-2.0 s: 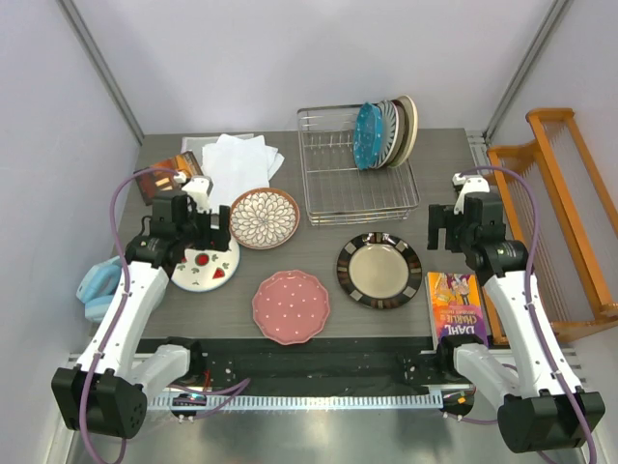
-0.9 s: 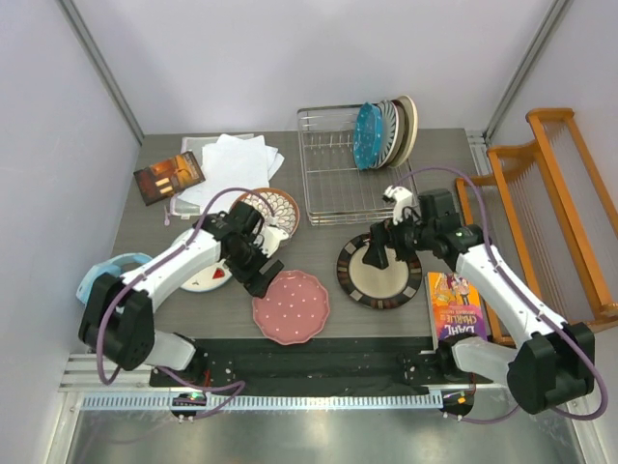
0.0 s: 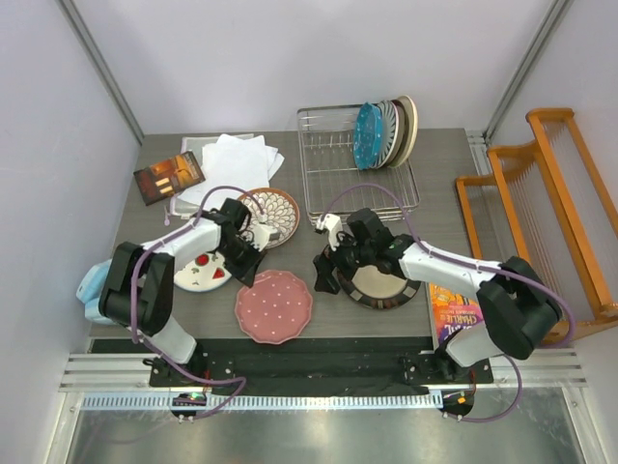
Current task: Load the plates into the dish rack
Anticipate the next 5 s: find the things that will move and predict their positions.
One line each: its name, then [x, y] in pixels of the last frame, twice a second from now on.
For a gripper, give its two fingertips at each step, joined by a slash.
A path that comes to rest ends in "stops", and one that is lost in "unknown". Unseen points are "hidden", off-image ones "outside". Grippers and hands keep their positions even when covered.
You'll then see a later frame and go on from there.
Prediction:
pink polka-dot plate: [273, 306] [268, 302] [267, 300] [265, 300] [268, 287] [279, 217] [316, 150] [333, 123] [356, 114] [357, 129] [358, 136]
robot's left gripper: [250, 283]/[252, 285] [248, 272]/[250, 273] [250, 267]/[251, 268] [250, 266]/[251, 267] [233, 251]/[254, 264] [207, 179]/[243, 194] [160, 152]/[201, 152] [184, 176]/[219, 177] [190, 174]/[225, 177] stops
robot's right gripper: [316, 287]/[331, 264] [293, 282]/[306, 263] [286, 298]/[294, 280] [280, 290]/[285, 281] [286, 281]/[289, 277] [289, 200]/[293, 193] [326, 133]/[332, 129] [346, 101]/[353, 99] [365, 95]/[372, 92] [359, 109]/[365, 107] [350, 121]/[367, 114]

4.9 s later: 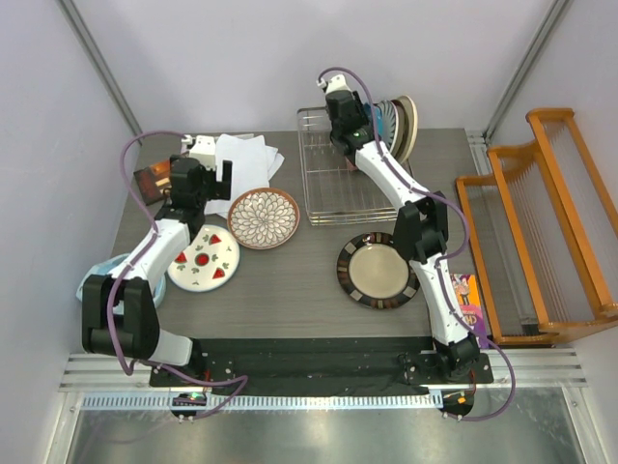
dark-rimmed beige plate: [379, 270] [379, 270] [379, 270] [379, 270] [379, 270] [379, 270] [379, 270] [380, 269] [388, 266] stops
robot's left gripper: [191, 176]/[225, 179] [231, 186]/[258, 194] [306, 245]/[321, 255] [316, 266]/[330, 266] [334, 268]/[343, 266] [335, 272]/[337, 272] [310, 275]/[322, 273] [331, 277]/[338, 276] [349, 279]/[354, 278] [351, 271]/[360, 268] [354, 267]/[355, 267]
robot's right gripper: [353, 120]/[365, 115] [353, 120]/[381, 110] [373, 217]/[405, 208] [379, 245]/[409, 238] [384, 250]/[413, 250] [381, 257]/[410, 259] [378, 262]/[406, 265] [380, 260]/[408, 264] [381, 258]/[409, 262] [383, 257]/[412, 261] [386, 255]/[414, 260]

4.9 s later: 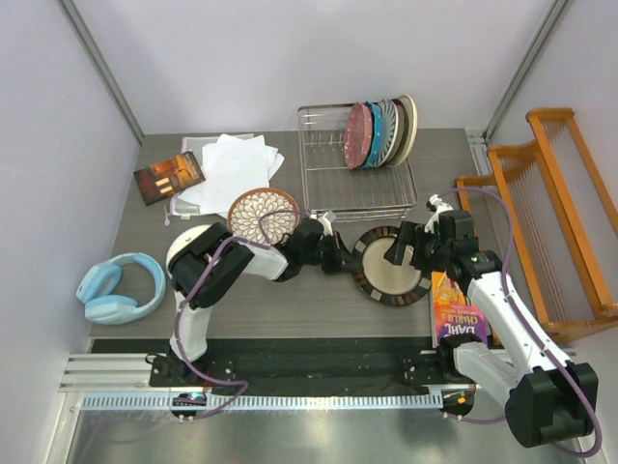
dark-rimmed beige plate: [391, 266] [342, 268] [341, 276] [339, 279] [338, 296] [325, 203] [339, 120] [350, 103] [350, 107] [347, 110] [342, 112]
robot's left gripper: [360, 266]/[361, 266] [311, 270]/[312, 270] [310, 282]/[310, 281] [310, 282]/[310, 282] [302, 276]/[316, 275] [227, 181]/[259, 187] [204, 199]/[238, 199] [198, 203]/[232, 202] stops
robot's right gripper: [386, 255]/[414, 260] [373, 266]/[398, 271] [352, 261]/[365, 268] [355, 266]/[362, 269] [357, 277]/[358, 277] [353, 198]/[354, 198] [360, 99]/[361, 99] [364, 94]/[365, 94] [363, 107]/[364, 106] [361, 108]/[363, 107] [357, 108]/[359, 108]

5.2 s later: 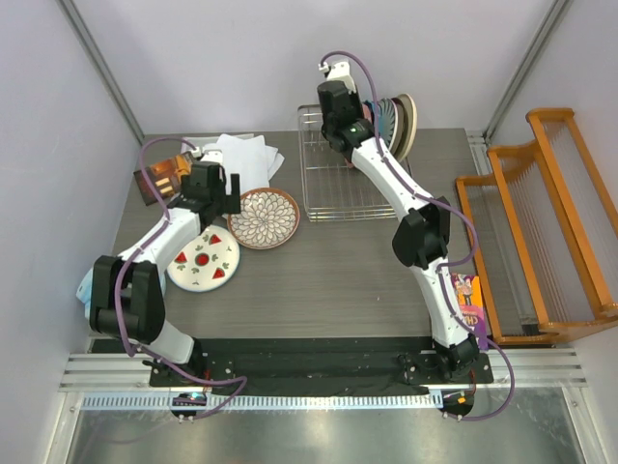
dark-rimmed beige plate: [341, 113] [335, 114] [337, 113] [341, 114] [342, 122] [343, 128] stops
brown-rimmed flower-pattern plate: [264, 218] [264, 218] [264, 218] [264, 218] [264, 218] [264, 218] [266, 218] [268, 224] [260, 241] [258, 265] [265, 258]
robot's left gripper: [199, 204]/[232, 203] [202, 207]/[234, 206] [202, 207]/[234, 206] [202, 208]/[235, 207] [201, 209]/[233, 209] [203, 213]/[234, 214] [226, 223]/[244, 223] [244, 211]/[245, 211] [233, 223]/[233, 223] [242, 244]/[242, 245] [247, 229]/[247, 230]
robot's right gripper: [357, 107]/[358, 107] [347, 106]/[349, 106] [350, 105]/[351, 105] [354, 109]/[355, 108] [347, 127]/[350, 126] [333, 126]/[353, 123] [320, 138]/[349, 129] [320, 153]/[348, 143] [326, 187]/[353, 171] [330, 248]/[337, 225] [299, 253]/[301, 230]

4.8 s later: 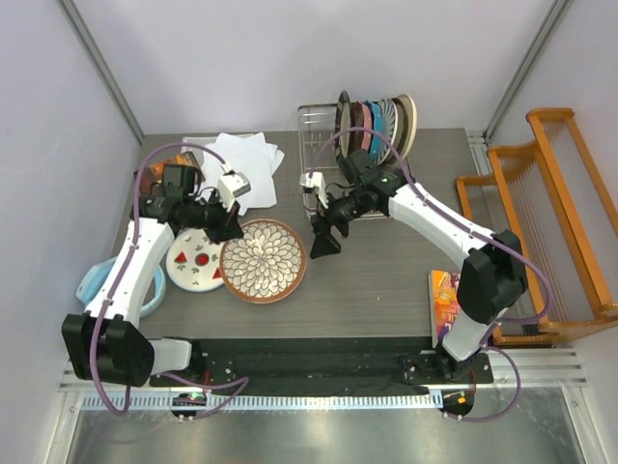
brown-rimmed flower-pattern plate: [263, 261] [270, 250] [276, 240] [305, 160] [322, 112] [322, 114] [325, 119] [325, 123] [328, 120] [329, 124] [330, 131]
robot's left gripper: [244, 233]/[244, 234] [249, 222]/[250, 223] [252, 213]/[253, 214] [198, 172]/[230, 181] [206, 168]/[236, 175] [212, 171]/[241, 179] [214, 183]/[242, 191] [213, 183]/[241, 192] [214, 185]/[242, 193] [214, 184]/[242, 193] [211, 199]/[237, 205]
robot's right gripper: [311, 256]/[313, 233] [290, 246]/[293, 226] [292, 232]/[293, 229] [312, 159]/[316, 156] [337, 113]/[344, 111] [336, 110]/[342, 109] [340, 118]/[345, 117] [337, 126]/[342, 124] [339, 120]/[345, 119] [338, 128]/[343, 127] [330, 137]/[345, 132]

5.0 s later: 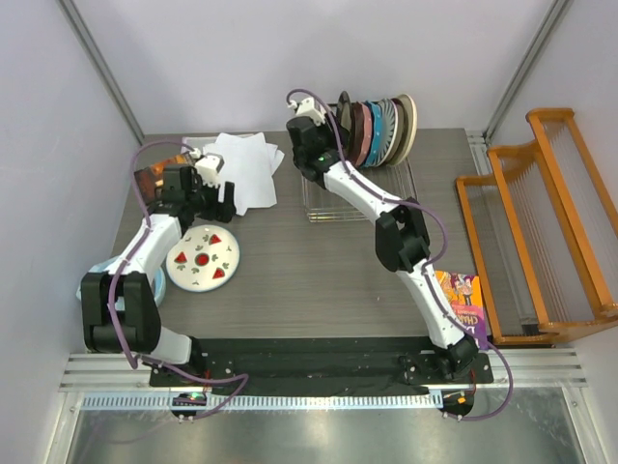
white watermelon-pattern plate: [203, 258] [203, 258] [203, 258] [236, 269] [280, 282] [297, 287] [297, 287] [301, 287] [307, 284] [317, 279] [299, 162]
robot's left gripper: [210, 203]/[235, 210] [213, 251]/[213, 251] [225, 264]/[226, 264] [266, 280]/[267, 280] [334, 288]/[335, 293] [266, 230]/[289, 237] [257, 261]/[272, 255] [267, 285]/[272, 282] [276, 284]/[277, 283] [268, 272]/[279, 265] [219, 175]/[240, 172]
robot's right gripper: [330, 136]/[346, 131] [313, 152]/[340, 139] [316, 231]/[342, 216] [348, 231]/[375, 221] [371, 239]/[400, 234] [353, 286]/[375, 286] [335, 282]/[354, 289] [321, 273]/[336, 282] [318, 272]/[330, 280] [332, 278]/[335, 279] [320, 156]/[323, 155]

